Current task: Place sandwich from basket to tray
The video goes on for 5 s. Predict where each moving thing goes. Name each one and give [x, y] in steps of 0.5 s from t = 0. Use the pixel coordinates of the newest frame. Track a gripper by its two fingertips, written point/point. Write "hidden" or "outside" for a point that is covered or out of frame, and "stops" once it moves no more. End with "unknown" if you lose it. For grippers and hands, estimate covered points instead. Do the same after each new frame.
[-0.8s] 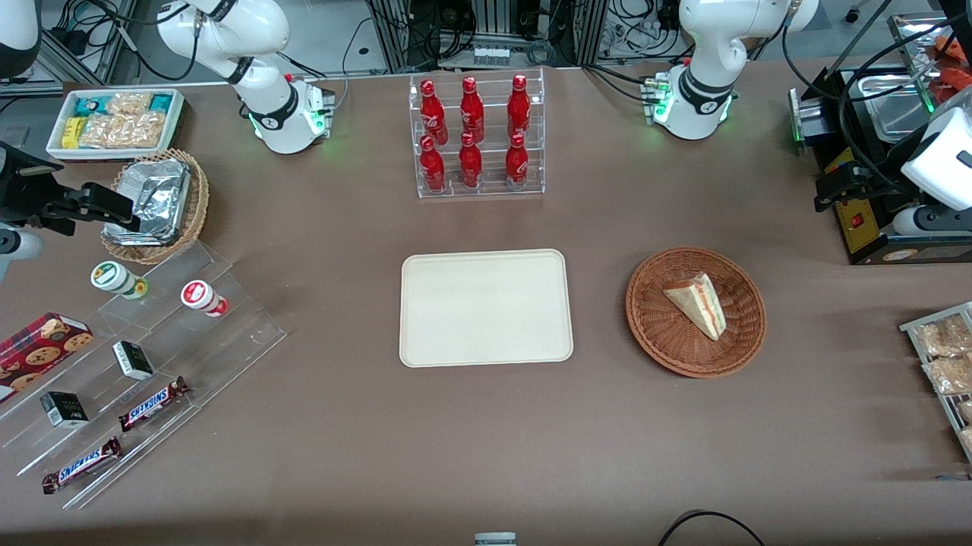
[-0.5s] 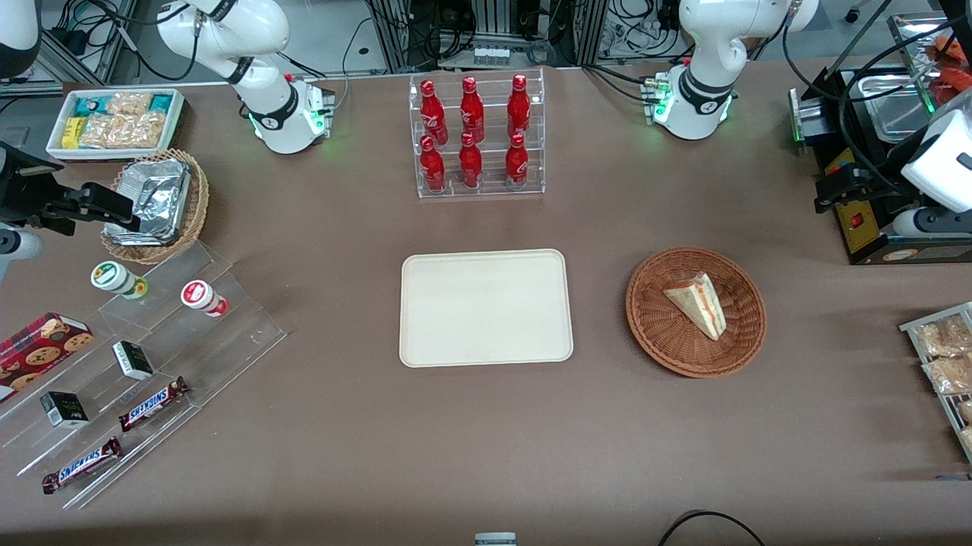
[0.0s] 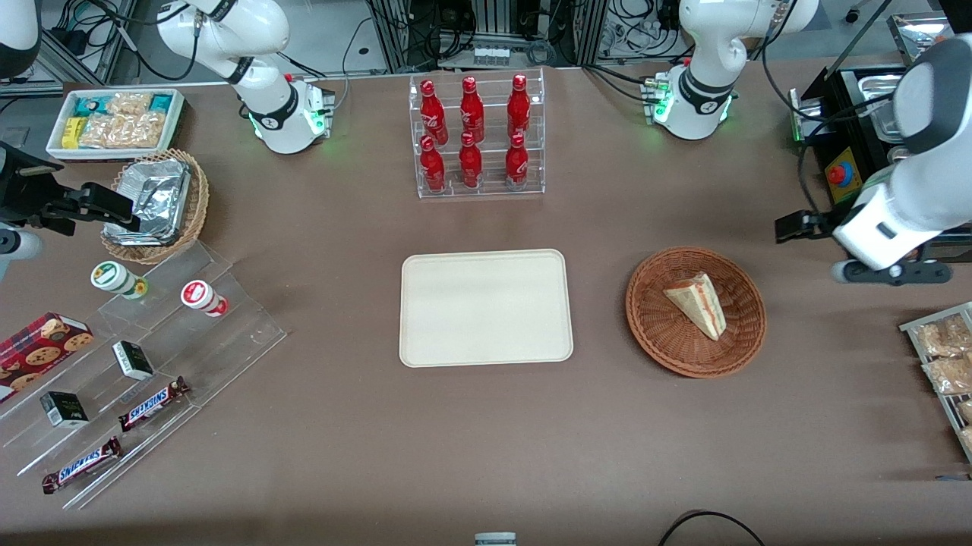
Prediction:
triangular sandwich: [697, 303] [697, 303] [697, 303] [697, 303] [697, 303] [697, 303] [700, 308] [697, 310] [656, 307] [584, 314] [540, 309]
gripper: [783, 236]/[841, 236] [751, 253]/[802, 251] [713, 272]/[753, 253] [700, 287]/[731, 259] [690, 300]/[719, 271] [686, 301]/[713, 274] [695, 297]/[704, 285] [703, 296]/[708, 291] [657, 286]/[664, 283] [581, 284]/[588, 282] [534, 284]/[540, 283]

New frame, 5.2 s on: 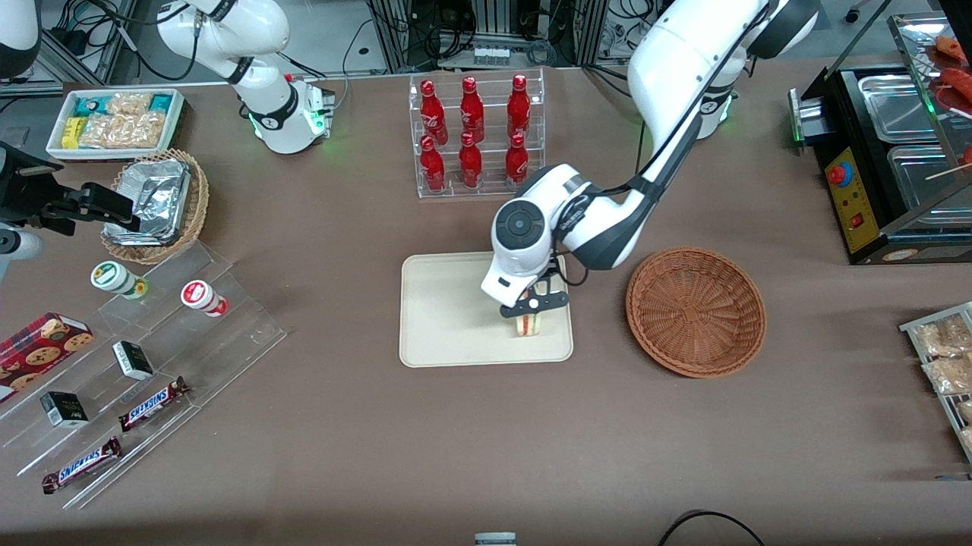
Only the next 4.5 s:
triangular sandwich: [525, 308] [505, 306] [490, 305] stops
gripper: [526, 283]/[532, 282] [502, 286]/[509, 284] [489, 285]/[495, 283] [478, 290]/[507, 282] [454, 300]/[497, 288] [468, 300]/[513, 286] [544, 306]/[593, 294] [622, 289]/[675, 284] [690, 265]/[748, 267] [734, 258]/[795, 259]

